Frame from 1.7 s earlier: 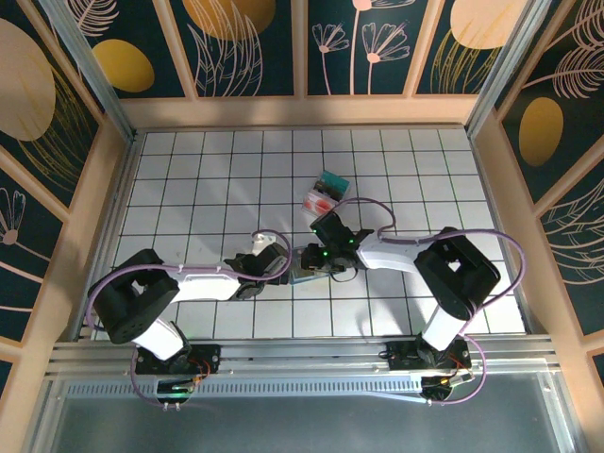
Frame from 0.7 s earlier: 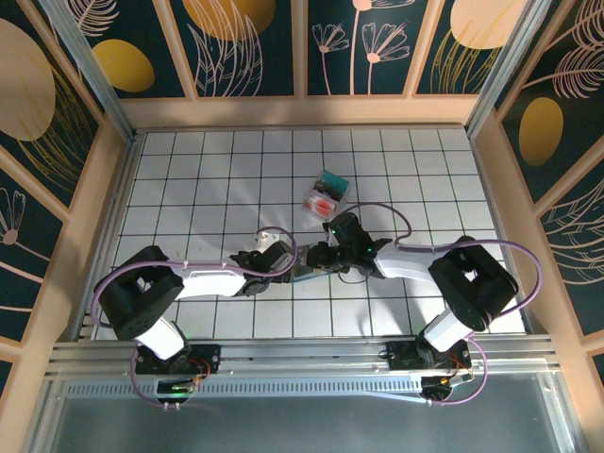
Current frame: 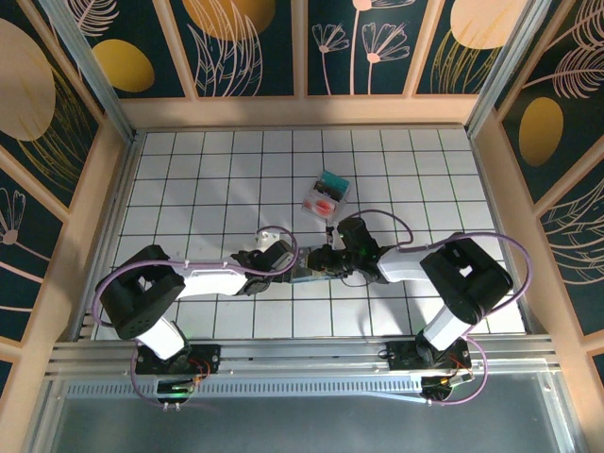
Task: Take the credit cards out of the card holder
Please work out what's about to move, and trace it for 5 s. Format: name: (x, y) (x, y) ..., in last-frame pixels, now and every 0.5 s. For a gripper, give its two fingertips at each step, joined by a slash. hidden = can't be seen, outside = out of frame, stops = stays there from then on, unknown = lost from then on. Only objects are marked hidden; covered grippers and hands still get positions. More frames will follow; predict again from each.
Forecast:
black credit card: (307, 261) (309, 260) (312, 259) (314, 258) (315, 257) (315, 257) (319, 254) (331, 241) (335, 207) (332, 198) (329, 190)
robot's left gripper: (251, 258)/(283, 262) (252, 257)/(284, 261) (252, 257)/(284, 261) (249, 256)/(281, 260) (260, 247)/(292, 253) (264, 248)/(295, 254) (263, 248)/(295, 254) (259, 247)/(291, 252) (255, 239)/(288, 245) (247, 232)/(282, 234) (243, 231)/(278, 231)
robot's right gripper: (306, 264)/(310, 266) (308, 260)/(311, 261) (314, 259)/(315, 260) (320, 262)/(320, 262) (319, 261)/(319, 261) (315, 260)/(319, 261) (317, 258)/(319, 258) (328, 248)/(328, 248) (332, 203)/(333, 202) (336, 191)/(336, 190) (331, 185)/(332, 185)

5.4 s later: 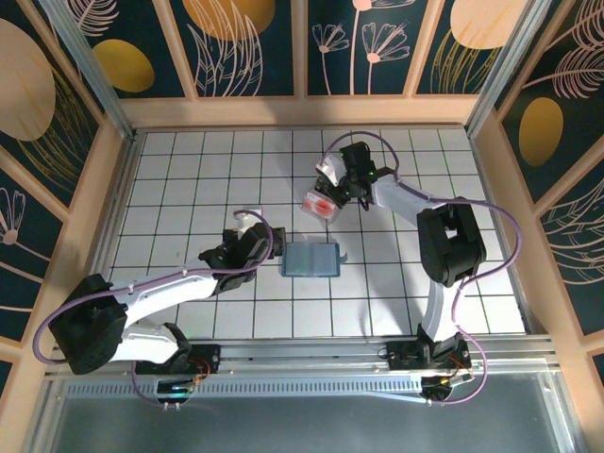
robot's left gripper: (241, 230)/(275, 229) (239, 230)/(274, 228) (237, 228)/(272, 226) (225, 231)/(258, 222) (204, 245)/(231, 227) (204, 247)/(230, 229) (205, 247)/(232, 229) (207, 247)/(234, 230) (211, 237)/(240, 223) (217, 230)/(247, 221) (238, 238)/(270, 238)
robot's right gripper: (331, 190)/(332, 189) (329, 195)/(330, 193) (328, 192)/(333, 187) (332, 185)/(345, 182) (295, 257)/(312, 253) (287, 266)/(307, 262) (288, 266)/(305, 263) (293, 265)/(304, 264) (298, 264)/(310, 263) (313, 261)/(322, 260) (330, 261)/(338, 261)

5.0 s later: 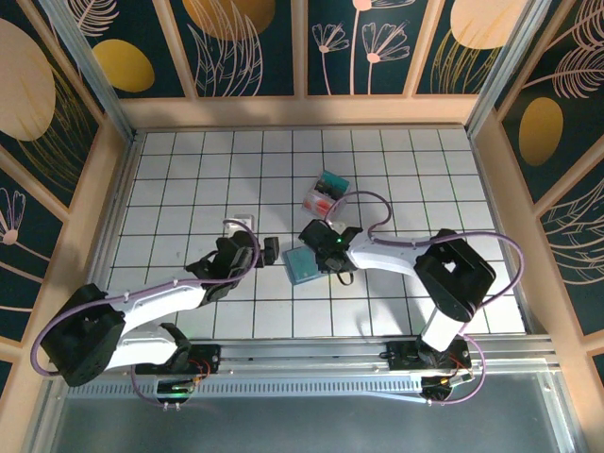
robot's left gripper: (238, 238)/(270, 238) (252, 244)/(285, 251) (251, 252)/(284, 257) (252, 255)/(284, 260) (250, 258)/(283, 263) (251, 255)/(283, 260) stops
robot's right gripper: (330, 261)/(338, 261) (337, 251)/(346, 251) (322, 248)/(329, 248) (309, 257)/(315, 257) (306, 260)/(314, 260) (306, 262)/(314, 263) (307, 264)/(313, 265) (307, 264)/(313, 265) (308, 261)/(312, 262) (304, 263)/(308, 264) (302, 262)/(306, 264)

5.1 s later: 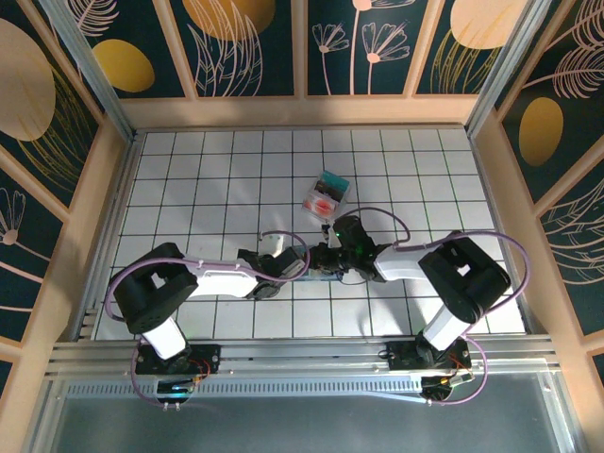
teal credit card: (307, 261) (309, 260) (311, 260) (313, 260) (315, 259) (316, 259) (317, 258) (321, 255) (324, 251) (330, 231) (336, 199)
robot's left gripper: (248, 253)/(280, 258) (248, 253)/(280, 257) (248, 253)/(280, 257) (249, 252)/(281, 256) (249, 252)/(281, 256) (247, 251)/(280, 256) (261, 245)/(293, 253) (261, 245)/(292, 253) (256, 247)/(287, 253) (249, 245)/(280, 251) (246, 229)/(278, 238)
robot's right gripper: (302, 262)/(306, 264) (305, 261)/(309, 263) (308, 261)/(311, 263) (312, 263)/(315, 265) (316, 264)/(316, 264) (318, 263)/(318, 263) (317, 262)/(317, 262) (310, 258)/(314, 260) (319, 257)/(319, 257) (331, 243)/(331, 243) (344, 201)/(345, 201)

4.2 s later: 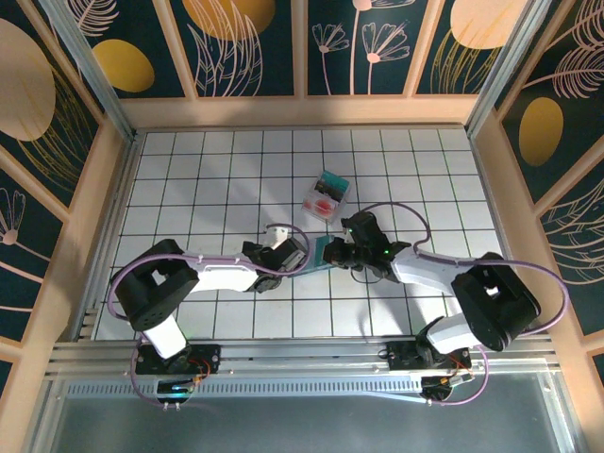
teal credit card: (326, 250) (332, 218) (339, 186) (339, 168) (333, 170) (332, 174) (332, 176) (332, 179) stops
robot's left gripper: (253, 246)/(285, 252) (246, 241)/(277, 249) (246, 226)/(279, 233) (241, 226)/(276, 228) (235, 226)/(270, 227) stops
robot's right gripper: (324, 255)/(324, 255) (335, 229)/(335, 229) (348, 186)/(348, 186) (343, 172)/(344, 172) (340, 176)/(341, 176) (339, 179)/(339, 179) (339, 183)/(339, 183) (336, 186)/(336, 186) (339, 184)/(340, 184) (339, 187)/(342, 185) (338, 184)/(345, 178)

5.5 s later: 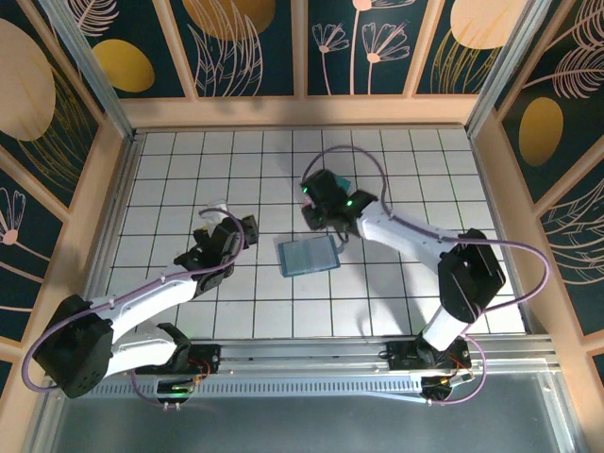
robot's left gripper: (211, 227)/(245, 218) (200, 238)/(230, 223) (200, 241)/(230, 225) (202, 241)/(233, 227) (227, 239)/(259, 236) (239, 245)/(271, 246) (242, 249)/(274, 251) (241, 252)/(273, 255) (237, 253)/(270, 256) (238, 259)/(270, 262) (241, 263)/(273, 266)
robot's right gripper: (312, 214)/(325, 207) (289, 264)/(305, 259) (289, 268)/(306, 264) (294, 265)/(302, 264) (299, 269)/(303, 269) (304, 267)/(313, 267) (321, 266)/(328, 266) (333, 262)/(339, 263) (326, 253)/(330, 254) (306, 261)/(311, 261) (298, 264)/(306, 265)

